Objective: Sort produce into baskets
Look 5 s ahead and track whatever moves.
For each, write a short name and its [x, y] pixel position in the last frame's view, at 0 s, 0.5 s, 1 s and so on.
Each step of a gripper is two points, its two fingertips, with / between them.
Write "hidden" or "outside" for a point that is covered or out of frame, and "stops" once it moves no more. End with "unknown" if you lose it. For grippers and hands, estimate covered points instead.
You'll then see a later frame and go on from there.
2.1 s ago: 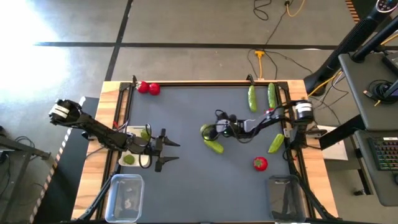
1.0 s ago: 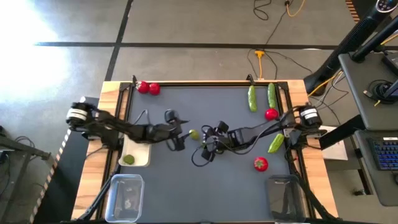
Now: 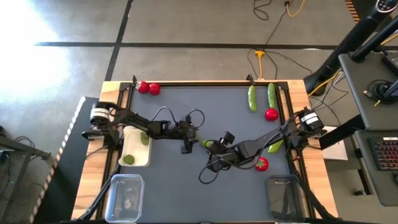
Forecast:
green lime: [194, 134] [195, 136] [191, 137] [166, 141] [147, 144] [143, 147] hidden [144, 149] stops
robot's left gripper: [198, 131]/[198, 141] [196, 132]/[197, 142] [193, 135]/[193, 142] [175, 140]/[176, 148] [144, 142]/[146, 149] [141, 146]/[143, 153] [140, 143]/[142, 153] [159, 128]/[162, 139] [178, 152]/[178, 163] [191, 151]/[192, 163] [203, 145]/[203, 157]
robot's right gripper: [208, 151]/[212, 144] [208, 150]/[212, 143] [209, 151]/[213, 143] [208, 149]/[213, 142] [208, 148]/[212, 141] [208, 148]/[212, 141] [208, 147]/[212, 141] [212, 136]/[217, 130] [214, 137]/[219, 132] [207, 141]/[212, 135] [208, 143]/[212, 137]

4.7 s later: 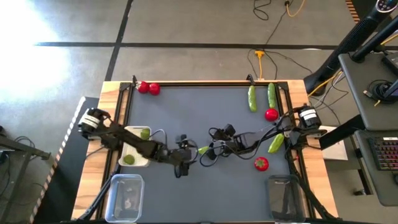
thick light green cucumber: [208, 150] [210, 151] [207, 154] [188, 162] [160, 176] [131, 192] hidden hidden hidden [125, 194] [125, 194]
robot's left gripper: [197, 147]/[197, 160] [206, 146]/[207, 158] [210, 150]/[210, 158] [191, 162]/[190, 170] [159, 169]/[157, 177] [128, 192]/[125, 199] [117, 198]/[113, 206] [116, 195]/[112, 203] [115, 189]/[110, 201] [123, 184]/[117, 196] [148, 161]/[146, 172]
robot's right gripper: [207, 141]/[212, 135] [208, 145]/[213, 138] [213, 146]/[218, 140] [217, 144]/[222, 137] [214, 145]/[220, 140] [202, 178]/[206, 171] [194, 190]/[199, 183] [190, 194]/[195, 187] [190, 194]/[195, 187] [187, 181]/[191, 173] [188, 163]/[192, 155]

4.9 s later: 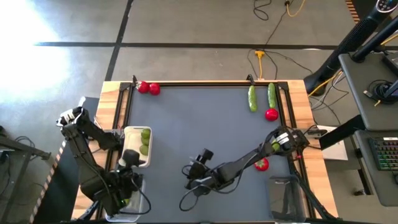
long green cucumber: [252, 98] [252, 98] [252, 98] [252, 98] [252, 99] [250, 101] [237, 115] [216, 142] [203, 159] [204, 166] [207, 171]
robot's left gripper: [145, 163]/[143, 174] [152, 155]/[152, 165] [156, 142]/[157, 151] [153, 125]/[158, 133] [154, 128]/[158, 137] [155, 129]/[159, 138] [156, 128]/[157, 137] [161, 127]/[163, 137] [183, 154]/[182, 166] [199, 158]/[196, 171] [208, 163]/[205, 175]
robot's right gripper: [186, 165]/[190, 157] [207, 137]/[213, 131] [242, 99]/[250, 96] [246, 97]/[255, 94] [247, 103]/[257, 101] [244, 105]/[252, 104] [234, 116]/[239, 114] [206, 152]/[210, 146] [203, 166]/[206, 159] [204, 172]/[208, 162] [207, 174]/[211, 163]

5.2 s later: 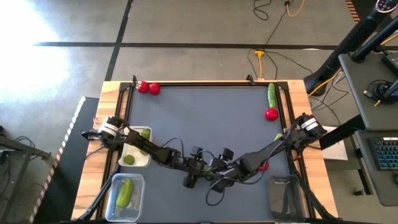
long green cucumber: [208, 172] [176, 180] [145, 187] [126, 193] [126, 197] [125, 201] stops
robot's left gripper: [207, 164]/[205, 175] [191, 167]/[189, 172] [138, 194]/[134, 200] [114, 190]/[114, 195] [111, 191]/[114, 199] [122, 179]/[125, 187] [159, 156]/[163, 166] [175, 184]/[179, 193] [179, 203]/[183, 213] [184, 206]/[187, 215] [183, 206]/[187, 215]
robot's right gripper: [209, 175]/[212, 164] [213, 173]/[217, 163] [216, 180]/[220, 170] [217, 181]/[220, 170] [225, 185]/[228, 175] [223, 170]/[228, 161] [241, 141]/[247, 135] [262, 144]/[269, 139] [274, 145]/[282, 145] stops

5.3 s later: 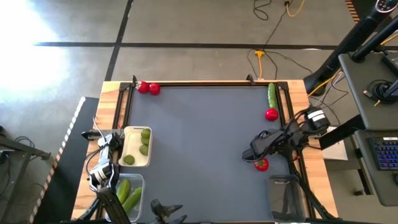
short light green cucumber: hidden hidden [199, 161] [195, 168] [194, 175] [197, 175] [197, 175] hidden hidden hidden hidden
robot's left gripper: [183, 206]/[187, 215] [183, 206]/[187, 215] [183, 205]/[187, 214] [184, 206]/[188, 215] [186, 206]/[190, 216] [196, 182]/[201, 195] [196, 170]/[194, 184] [198, 168]/[195, 181] [194, 175]/[193, 181] [183, 197]/[183, 203] [159, 210]/[160, 216]
robot's right gripper: [271, 145]/[279, 148] [262, 142]/[267, 143] [204, 159]/[206, 153] [191, 176]/[191, 168] [202, 185]/[200, 173] [216, 197]/[216, 185] [229, 213]/[229, 201] [232, 212]/[232, 200] [232, 209]/[233, 197] [232, 207]/[234, 195] [230, 205]/[232, 194]

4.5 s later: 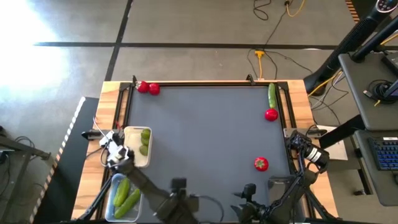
robot's left gripper: [183, 197]/[183, 203] [159, 210]/[160, 216] [122, 189]/[126, 193] [122, 185]/[129, 192] [138, 170]/[146, 179] [165, 150]/[172, 160] [178, 141]/[186, 149] [189, 148]/[195, 155] [183, 151]/[189, 158] [175, 153]/[181, 159] [174, 153]/[181, 159]
robot's right gripper: [232, 207]/[234, 195] [230, 205]/[232, 194] [229, 203]/[230, 192] [228, 203]/[230, 191] [224, 192]/[226, 180] [224, 143]/[230, 135] [250, 103]/[256, 96] [262, 94]/[271, 92] [263, 92]/[272, 91] [264, 98]/[272, 98] [267, 104]/[274, 105]

